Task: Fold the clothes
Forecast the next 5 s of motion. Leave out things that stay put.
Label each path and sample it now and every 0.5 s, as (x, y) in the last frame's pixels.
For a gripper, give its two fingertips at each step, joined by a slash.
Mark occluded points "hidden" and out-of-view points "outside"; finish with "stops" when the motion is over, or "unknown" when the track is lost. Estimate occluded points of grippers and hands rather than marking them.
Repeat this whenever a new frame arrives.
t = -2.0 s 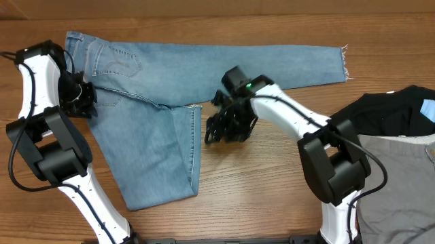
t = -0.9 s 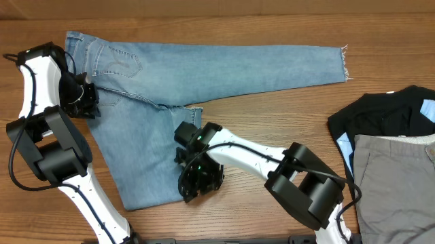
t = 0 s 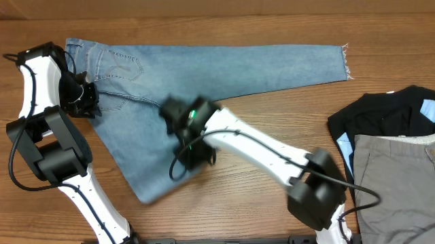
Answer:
blue jeans: (177, 98) (184, 81) (181, 85) (182, 85) (183, 85) (184, 85) (185, 83) (190, 86) (191, 85) (192, 85) (193, 95)
robot's left gripper: (96, 116)/(102, 114) (96, 116)/(102, 114) (97, 116)/(102, 114) (96, 116)/(102, 114) (97, 116)/(103, 113) (97, 116)/(103, 113) (98, 115)/(104, 113) (98, 116)/(104, 113) (88, 103)/(95, 100) (60, 84)/(72, 79) (59, 85)/(73, 80)
robot's right gripper: (192, 161)/(192, 161) (169, 77)/(169, 77) (197, 86)/(221, 80) (195, 135)/(217, 130) (194, 131)/(203, 130) (221, 118)/(221, 118) (249, 63)/(249, 63) (253, 104)/(253, 104) (255, 100)/(255, 100) (264, 96)/(265, 96) (252, 162)/(258, 162)

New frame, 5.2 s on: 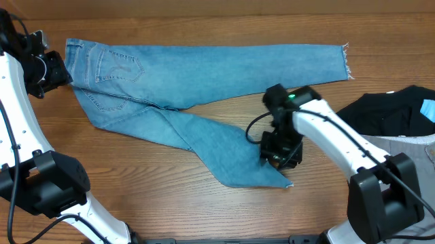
blue jeans: (194, 99) (194, 99) (194, 99) (194, 99) (192, 101) (177, 113) (160, 123) stops
robot's left gripper: (59, 85)/(73, 79) (65, 87)/(75, 82) (101, 103)/(113, 99) (105, 92)/(109, 91) (104, 112)/(105, 112) (75, 159)/(75, 159) (71, 139)/(71, 138) (90, 121)/(92, 119) (86, 123)/(89, 121) stops
robot's right gripper: (263, 164)/(279, 169) (256, 145)/(273, 151) (234, 154)/(248, 154) (230, 148)/(246, 149) (230, 146)/(246, 148) (230, 146)/(247, 149) (241, 154)/(268, 161) (244, 168)/(270, 184) (264, 152)/(264, 152) (243, 163)/(272, 174) (245, 178)/(246, 178)

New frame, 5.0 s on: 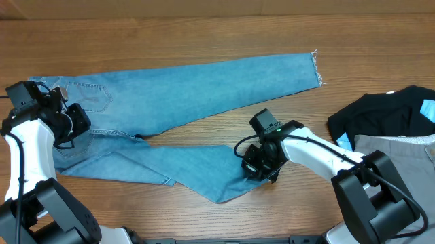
blue jeans: (158, 122) (176, 111) (187, 116) (189, 119) (189, 119) (189, 121) (189, 122) (188, 123) (158, 135) (139, 143) (139, 143)
robot's left gripper: (84, 125)/(90, 121) (84, 125)/(90, 121) (83, 127)/(90, 123) (88, 133)/(92, 130) (100, 138)/(100, 138) (96, 139)/(96, 139) (67, 148)/(67, 148) (82, 143)/(82, 143) (36, 190)/(36, 190) (30, 128)/(30, 128) (106, 115)/(106, 115)
robot's right gripper: (245, 178)/(246, 178) (266, 113)/(266, 113) (295, 140)/(320, 148) (282, 135)/(306, 141) (289, 160)/(290, 160) (319, 182)/(320, 182) (332, 149)/(333, 150) (306, 135)/(307, 136) (304, 134)/(305, 135) (281, 87)/(281, 87) (288, 90)/(288, 90)

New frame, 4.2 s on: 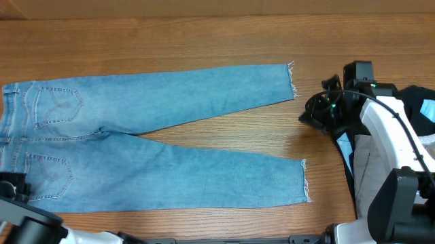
blue jeans: (139, 143) (139, 143) (139, 143) (139, 143) (139, 143) (145, 141) (161, 138) (176, 134) stops
robot's left gripper: (31, 190)/(31, 190) (68, 105)/(68, 105) (105, 117)/(105, 117) (109, 119)/(110, 119) (112, 124)/(113, 124) (111, 123)/(113, 122) (104, 101)/(105, 100) (96, 103)/(96, 103) (58, 78)/(60, 77) (59, 75)/(63, 74) (62, 120)/(67, 118)
robot's right gripper: (299, 119)/(301, 120) (271, 85)/(271, 85) (315, 90)/(315, 90) (300, 83)/(302, 84) (282, 81)/(293, 85) (326, 77)/(326, 77) (333, 55)/(342, 62) (275, 87)/(287, 92) (270, 131)/(284, 135) (287, 162)/(296, 167) (279, 154)/(287, 160)

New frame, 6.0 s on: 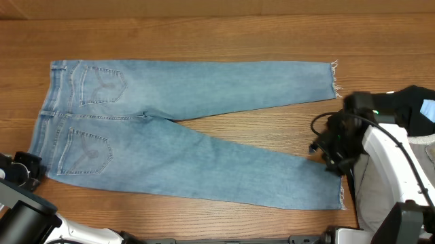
blue jeans: (175, 131) (175, 130) (174, 130) (174, 129) (182, 123) (173, 125) (173, 123) (177, 121) (178, 121) (175, 122) (173, 122)
robot's left gripper: (45, 168)/(45, 168) (48, 165)/(48, 164) (48, 164)/(48, 164) (22, 154)/(23, 154) outside (26, 133)/(26, 132) (26, 141)/(26, 141) (26, 136)/(26, 136) (35, 137)/(36, 136) (27, 140)/(46, 127) (34, 122)/(37, 120)
robot's right gripper: (309, 154)/(325, 169) (313, 193)/(323, 210) (312, 201)/(312, 202) (337, 164)/(337, 164) (360, 114)/(360, 114) (308, 82)/(308, 82) (314, 97)/(315, 97) (333, 91)/(333, 91) (327, 86)/(328, 86) (316, 62)/(330, 75) (301, 81)/(305, 84)

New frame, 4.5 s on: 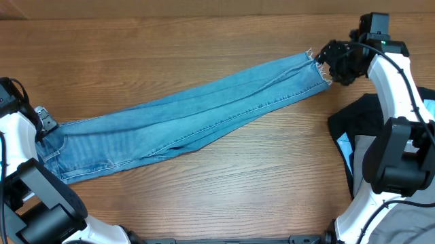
robot's left gripper: (27, 140)/(46, 127) (34, 122)/(37, 120) (41, 127)/(54, 117) (86, 159)/(97, 150) (88, 158)/(97, 150) (86, 136)/(92, 131) (70, 126)/(70, 126) (56, 88)/(57, 88) (129, 131)/(129, 131) (130, 135)/(130, 135) (128, 119)/(128, 119)
robot's right gripper: (316, 62)/(330, 75) (301, 81)/(305, 84) (257, 69)/(259, 71) (326, 67)/(341, 76) (306, 79)/(308, 80) (335, 109)/(345, 119) (324, 87)/(335, 96) (275, 102)/(280, 104) (258, 125)/(262, 127) (189, 157)/(199, 154) (282, 96)/(297, 104)

